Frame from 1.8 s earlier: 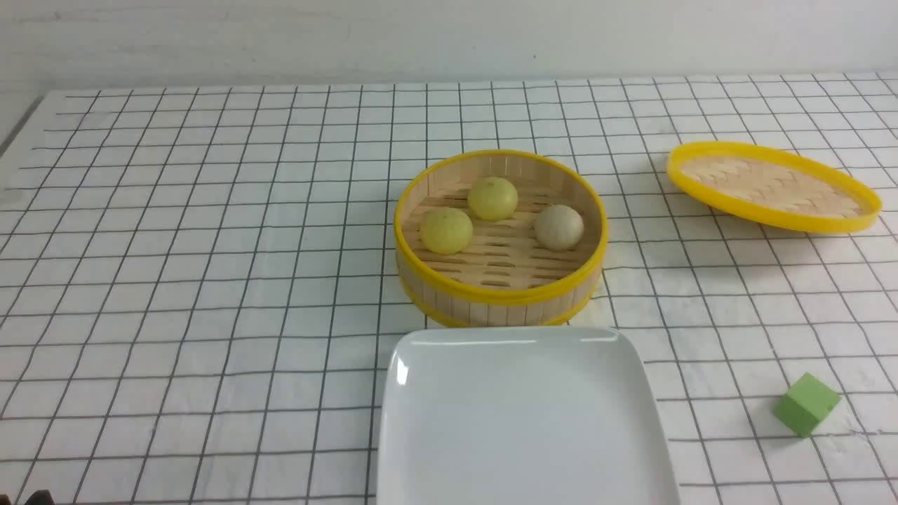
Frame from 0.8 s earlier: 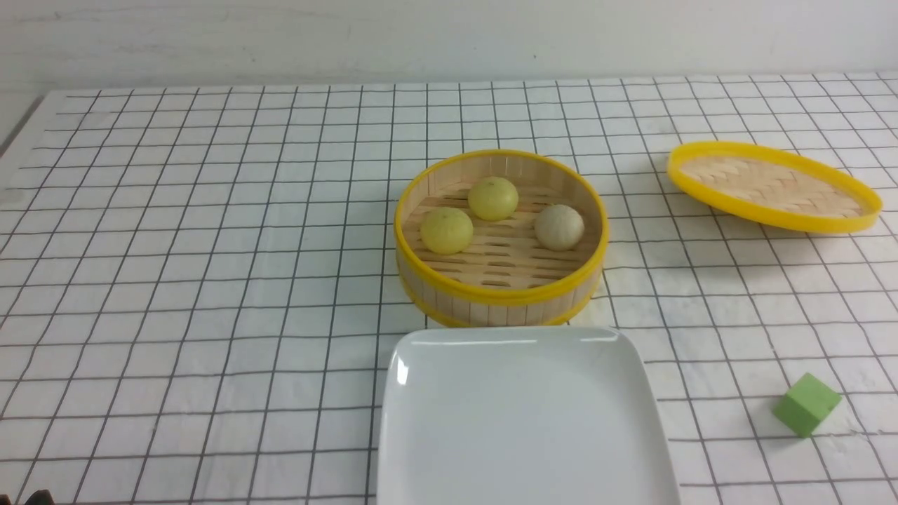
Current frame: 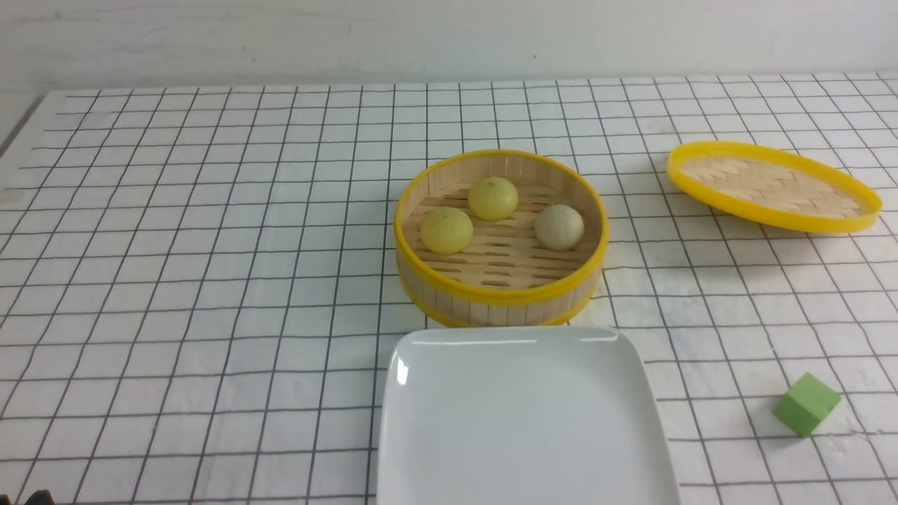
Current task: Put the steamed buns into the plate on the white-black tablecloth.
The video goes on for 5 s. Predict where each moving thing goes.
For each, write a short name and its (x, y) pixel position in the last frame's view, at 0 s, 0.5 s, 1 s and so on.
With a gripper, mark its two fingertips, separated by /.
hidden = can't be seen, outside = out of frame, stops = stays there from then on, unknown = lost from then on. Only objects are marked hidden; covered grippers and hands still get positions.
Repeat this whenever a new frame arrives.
white steamed bun: (558, 227) (558, 227) (558, 227) (558, 227) (558, 227) (558, 227) (566, 268) (584, 369) (585, 412) stops
robot's left gripper: outside outside (83, 473)/(77, 448) (8, 358)/(9, 357) (174, 435)/(174, 435) (197, 423)/(202, 422) (196, 426)/(204, 423) (192, 429)/(205, 424) (186, 422)/(206, 414) (227, 327)/(228, 327) (420, 191)/(441, 189)
robot's right gripper: outside outside outside (890, 454)/(891, 454) (709, 369)/(711, 369) (559, 210)/(594, 201) (555, 217)/(559, 216) (593, 340)/(598, 338) (582, 353)/(631, 331) outside outside

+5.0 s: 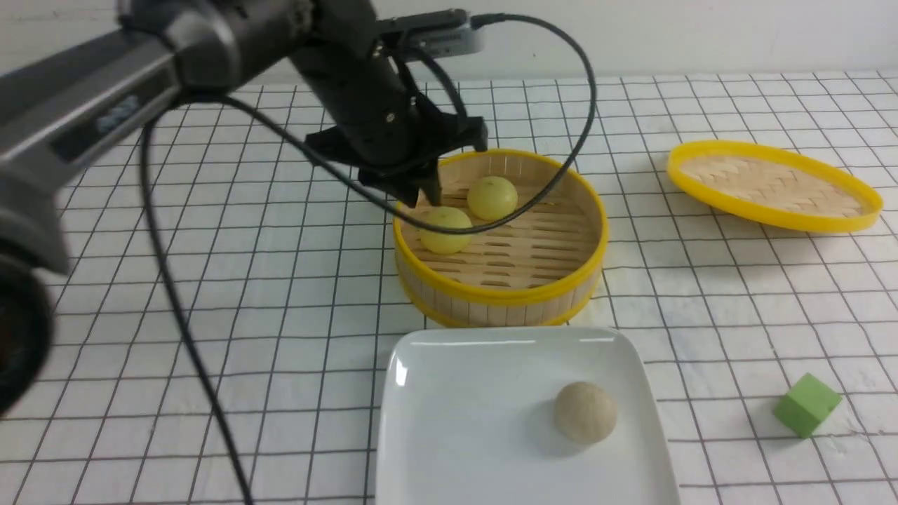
yellow steamed bun: (492, 198) (492, 200) (496, 179) (497, 136) (488, 177) (473, 278) (459, 378) (456, 398) stops
yellow steamed bun: (446, 230) (446, 230) (446, 230) (446, 230) (446, 230) (446, 230) (446, 230) (447, 231) (449, 231) (418, 277) (372, 417)
robot's left gripper: (420, 191)/(441, 189) (465, 177)/(505, 173) (493, 199)/(495, 198) outside (444, 361)/(449, 362) (437, 336)/(489, 350) (413, 174)/(414, 174) (433, 208)/(465, 210) (456, 223)/(460, 223) outside (374, 415)/(376, 415)

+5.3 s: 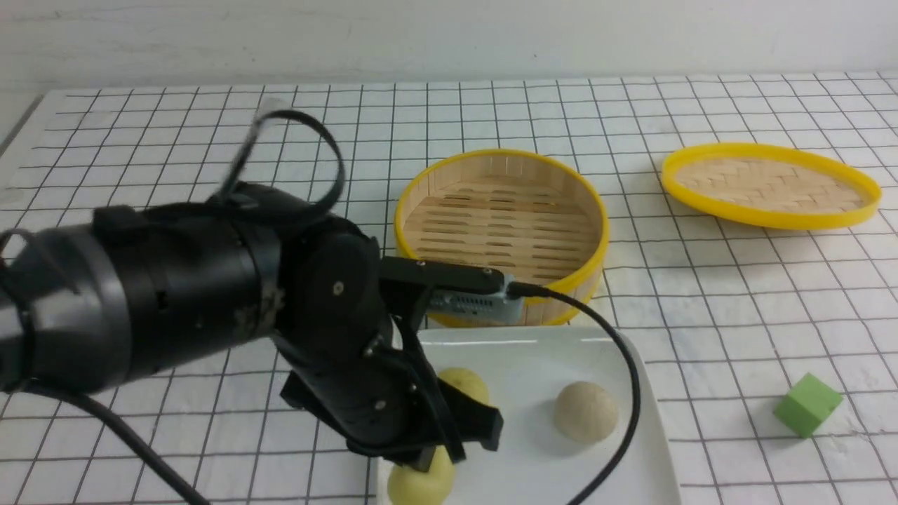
yellow steamed bun: (420, 474) (446, 486) stops
robot's left gripper: (416, 454)/(418, 454) (441, 473)/(459, 477) (416, 398)/(480, 414) (424, 401)/(425, 401) (418, 403)/(419, 403) (415, 401)/(417, 402) (413, 402)/(416, 403) (342, 355)/(347, 357) (181, 373)/(187, 375) (59, 402)/(65, 404) (218, 431)/(224, 433)

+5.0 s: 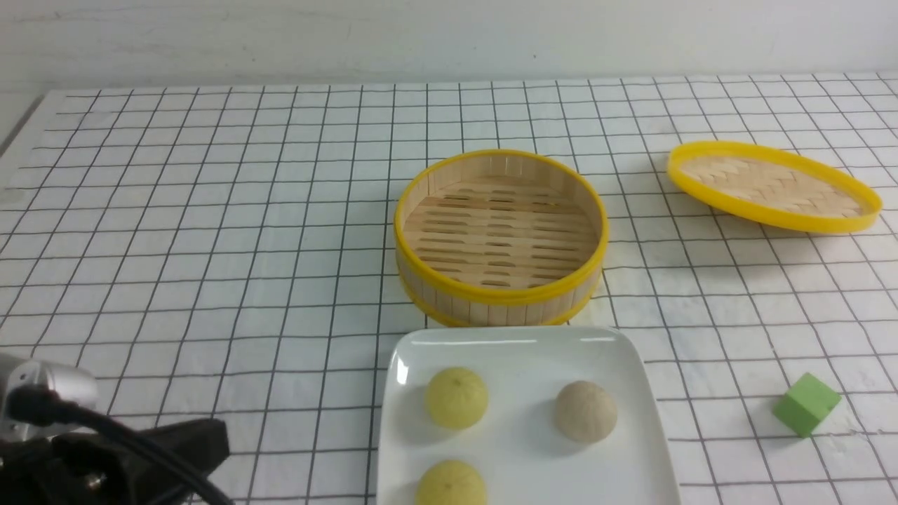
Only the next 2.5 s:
robot's left gripper: (211, 436)/(217, 437) (233, 427)/(240, 429) (89, 458)/(100, 458) outside outside outside

